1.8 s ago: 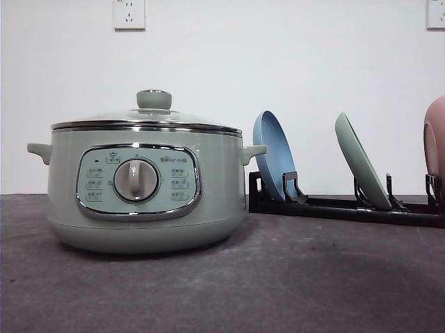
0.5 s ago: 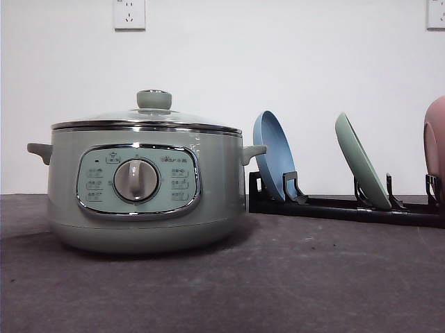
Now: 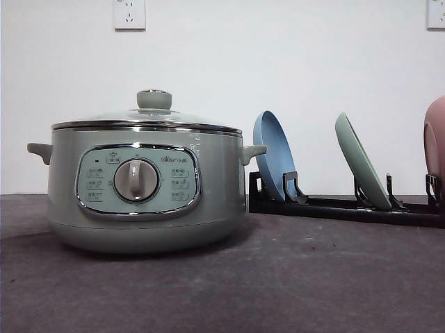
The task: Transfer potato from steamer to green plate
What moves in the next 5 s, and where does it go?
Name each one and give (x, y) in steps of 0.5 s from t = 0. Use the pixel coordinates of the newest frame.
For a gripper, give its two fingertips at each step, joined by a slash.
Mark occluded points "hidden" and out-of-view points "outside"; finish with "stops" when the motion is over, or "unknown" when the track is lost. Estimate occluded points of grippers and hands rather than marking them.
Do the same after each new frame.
green plate: (363, 162) (363, 162) (363, 162) (363, 162) (363, 162) (363, 162) (362, 163) (359, 134) (359, 73) (368, 78) (370, 156)
robot's right gripper: outside outside outside (346, 25)/(376, 38) (333, 98)/(358, 107) (332, 124)/(346, 128) (330, 128)/(334, 130) (330, 123)/(330, 123) (318, 41)/(318, 41) (324, 21)/(324, 21) (340, 131)/(340, 131)

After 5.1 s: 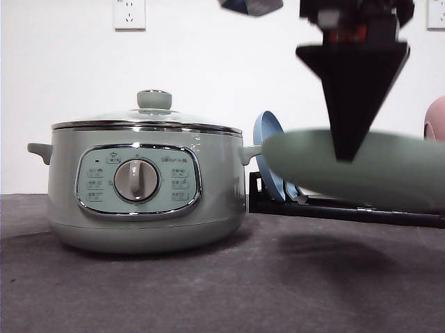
green plate: (371, 172) (373, 236) (366, 268) stops
robot's left gripper: outside outside outside outside outside outside (7, 20)/outside (103, 14)/outside (153, 93)/(185, 78) (164, 119)/(195, 109) (171, 126)/(200, 118)
robot's right gripper: (337, 151)/(337, 151) (337, 234)/(337, 234) (320, 308)/(333, 288) (279, 239)/(300, 227) (227, 10)/(249, 28) outside/(276, 16) stops

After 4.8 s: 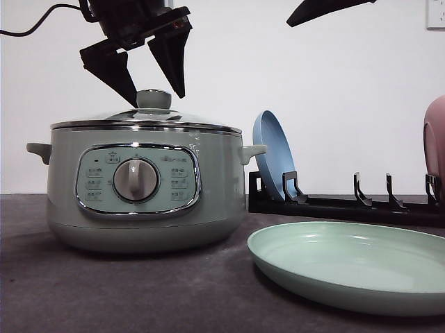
glass steamer lid: (147, 115) (147, 115) (147, 115) (148, 115) (147, 114) (105, 63) (34, 29) (8, 35) stops
robot's left gripper: (168, 126)/(197, 117) (172, 127)/(196, 120) (172, 128)/(194, 122) (182, 128)/(182, 128) (181, 127)/(181, 127) (149, 74)/(150, 74) (53, 34)/(54, 34) (24, 39)/(24, 39) stops
robot's right gripper: outside/(277, 18) outside/(278, 18) outside/(278, 18) outside/(278, 18) outside/(278, 18) outside/(278, 18) outside/(280, 21) (215, 14)/(239, 40) (145, 77)/(174, 92) (128, 158)/(158, 164) (130, 186)/(156, 189)

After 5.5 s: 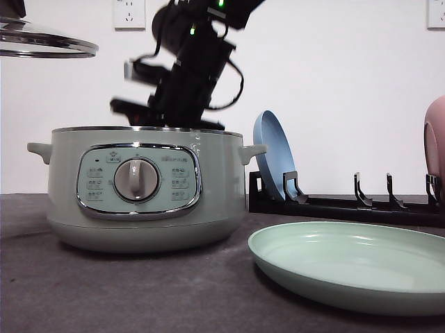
glass steamer lid: (8, 35) (10, 35) (22, 32) (44, 29) (65, 29) (88, 29) (115, 52) (138, 88) (145, 105) (146, 111) (147, 114)
brown potato: hidden (211, 23) (314, 28) (349, 140) (358, 179) (367, 220) (373, 247) stops
robot's left gripper: (24, 39)/(24, 39) (26, 39)/(26, 39) (43, 37)/(43, 37) (69, 35)/(69, 35) (81, 34)/(81, 34) (110, 28)/(110, 28) (142, 54)/(142, 54) (170, 92)/(170, 92) (178, 116)/(178, 116) (178, 120)/(179, 120) (179, 127)/(180, 127)
robot's right gripper: (137, 179)/(144, 180) (183, 40)/(190, 44) (281, 32)/(288, 35) (319, 133)/(329, 137) (348, 219)/(359, 223) (335, 246)/(376, 256) (319, 182)/(370, 197) (325, 115)/(374, 132) (328, 112)/(377, 129) stops

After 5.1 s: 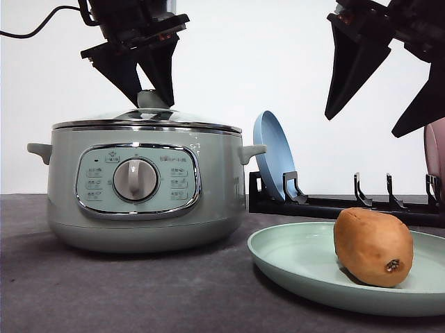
robot's left gripper: (180, 127)/(180, 127) (164, 133)/(194, 125) (152, 56)/(182, 42) (120, 12)/outside outside outside outside outside outside outside outside
robot's right gripper: (330, 114)/(379, 130) (330, 114)/(379, 130) (325, 112)/(372, 130) (298, 93)/(341, 129) (318, 110)/(318, 110) (315, 106)/(315, 106) stops

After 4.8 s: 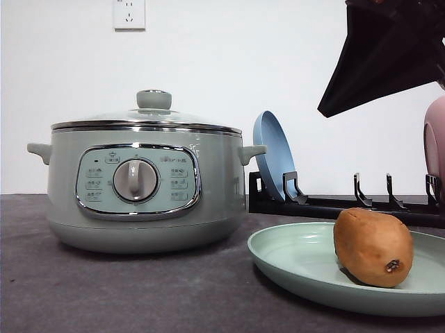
robot's right gripper: (314, 106)/(314, 106) (314, 106)/(314, 106) (314, 106)/(314, 106) (314, 106)/(314, 106) (322, 99)/(322, 99) (442, 26)/(442, 26) outside outside outside stops

